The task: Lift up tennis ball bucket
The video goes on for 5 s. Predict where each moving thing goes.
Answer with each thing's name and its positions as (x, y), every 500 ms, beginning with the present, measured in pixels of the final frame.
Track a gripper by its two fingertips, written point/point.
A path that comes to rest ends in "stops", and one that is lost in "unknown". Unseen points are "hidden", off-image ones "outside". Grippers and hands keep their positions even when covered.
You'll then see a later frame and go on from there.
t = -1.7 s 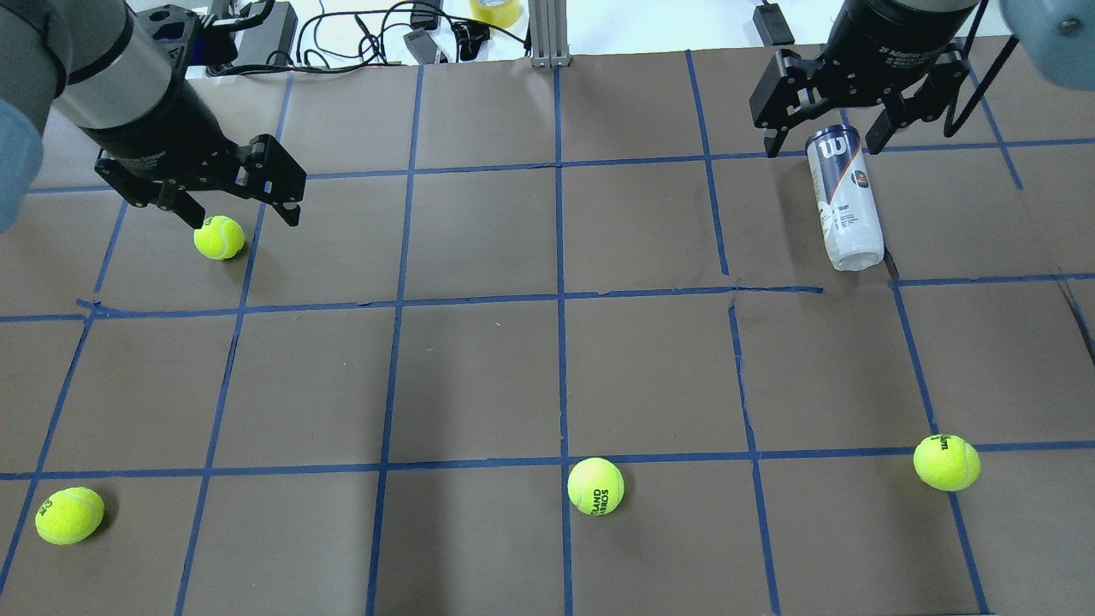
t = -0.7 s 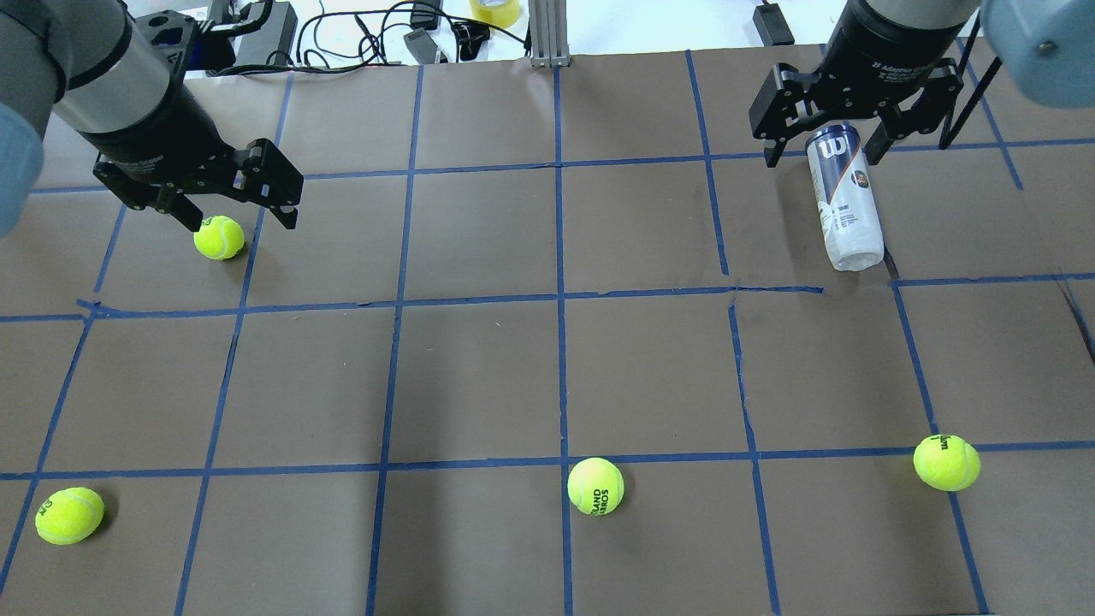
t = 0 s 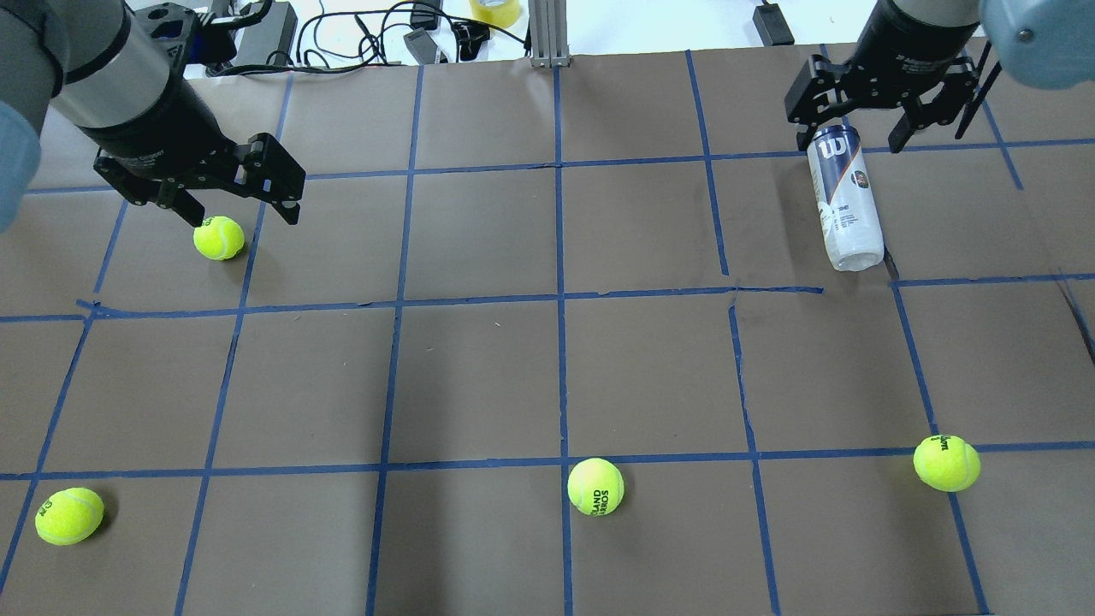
white and navy tennis ball can: (845, 197) (845, 197) (845, 197) (845, 197) (845, 197) (845, 197) (845, 197) (844, 197) (839, 187) (799, 179) (691, 193)
robot's right gripper: (803, 144)/(888, 147) (845, 146)/(917, 148) (828, 170)/(891, 172) (815, 184)/(874, 186) (810, 197)/(867, 200) (808, 199)/(865, 201) (807, 204)/(863, 206) (811, 204)/(861, 206) (819, 200)/(855, 200) (778, 191)/(813, 183) (662, 213)/(689, 191)

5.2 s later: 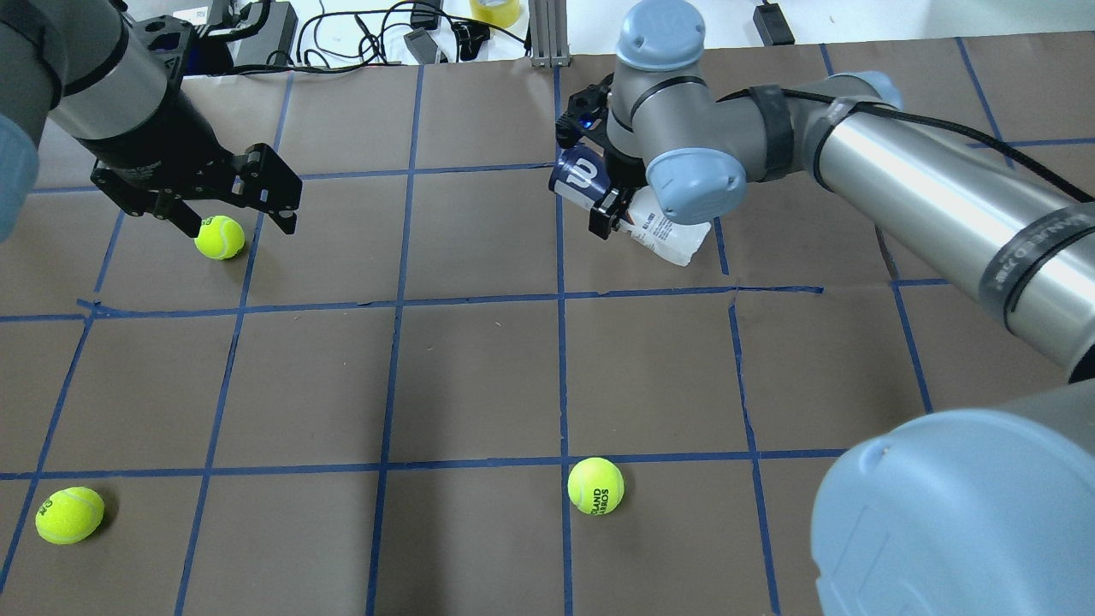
white and navy tennis ball can: (630, 205) (570, 230) (523, 254) (508, 271) (499, 279) (493, 285) stops
robot's left gripper: (202, 230)/(289, 227) (200, 231)/(287, 228) (198, 232)/(286, 228) (199, 231)/(286, 228) (200, 233)/(287, 230) (200, 233)/(287, 230) (200, 233)/(287, 230) (200, 233)/(287, 230) (200, 233)/(287, 230) (202, 234)/(288, 231) (244, 242)/(321, 237)
robot's right gripper: (613, 228)/(634, 201) (550, 252)/(554, 217) (513, 280)/(508, 244) (501, 295)/(495, 260) (496, 305)/(494, 269) (488, 311)/(487, 274) (489, 319)/(488, 265) (488, 313)/(487, 259) (504, 298)/(507, 243) (544, 270)/(552, 214) (595, 227)/(615, 172)

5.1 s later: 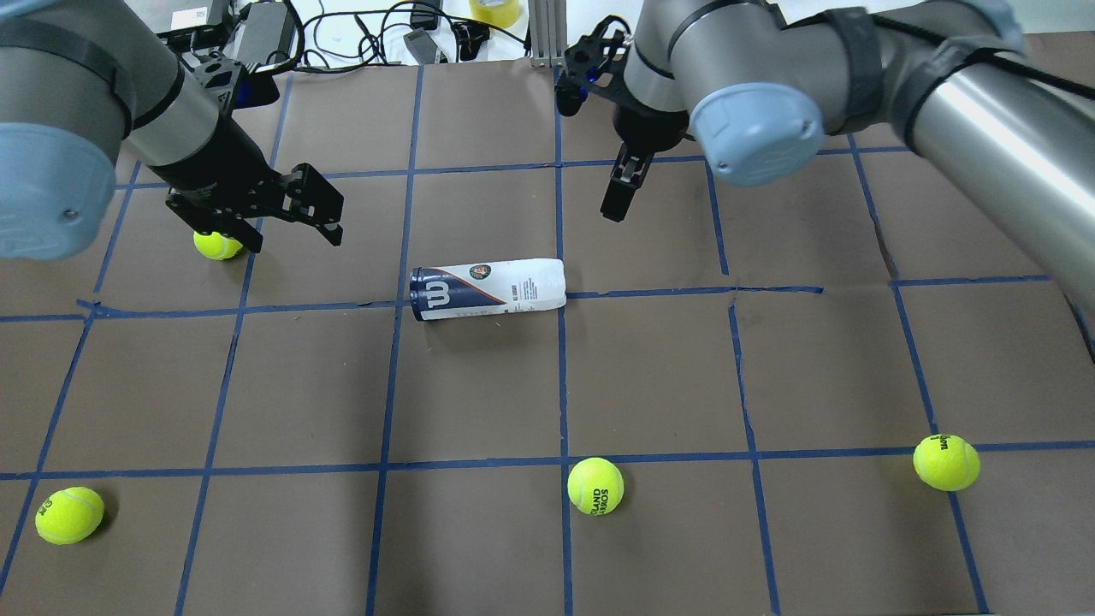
white and navy tennis ball can: (488, 289) (488, 289) (488, 289) (488, 289) (488, 289) (488, 289) (505, 289) (498, 277) (475, 257) (450, 236) (417, 216)
robot's left gripper: (262, 246)/(336, 238) (333, 244)/(388, 228) (376, 253)/(422, 237) (388, 267)/(431, 254) (404, 276)/(444, 260) (413, 289)/(452, 272) (432, 288)/(457, 275) (440, 278)/(443, 277) (419, 250)/(420, 250) (389, 206)/(389, 206) (362, 178)/(362, 178)
robot's right gripper: (613, 215)/(638, 160) (680, 187)/(734, 140) (714, 177)/(793, 145) (728, 183)/(818, 168) (755, 164)/(852, 162) stops

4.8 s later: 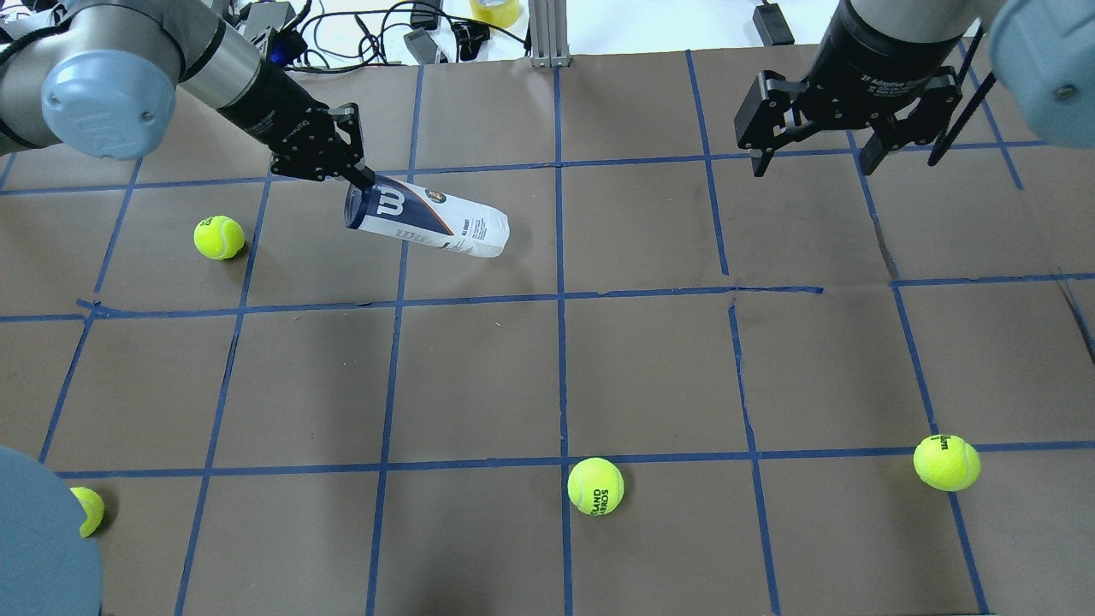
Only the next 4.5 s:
white and navy tennis ball can: (426, 216) (400, 217) (383, 204) (387, 187) (406, 184) (426, 186) (444, 190) stops
robot's left gripper: (370, 183)/(370, 183) (355, 175)/(355, 175) (349, 156)/(349, 156) (373, 141)/(373, 141) (401, 142)/(401, 142) (410, 143)/(419, 147) (393, 118)/(455, 145) (393, 109)/(465, 131) (339, 105)/(416, 109) (249, 117)/(331, 114)

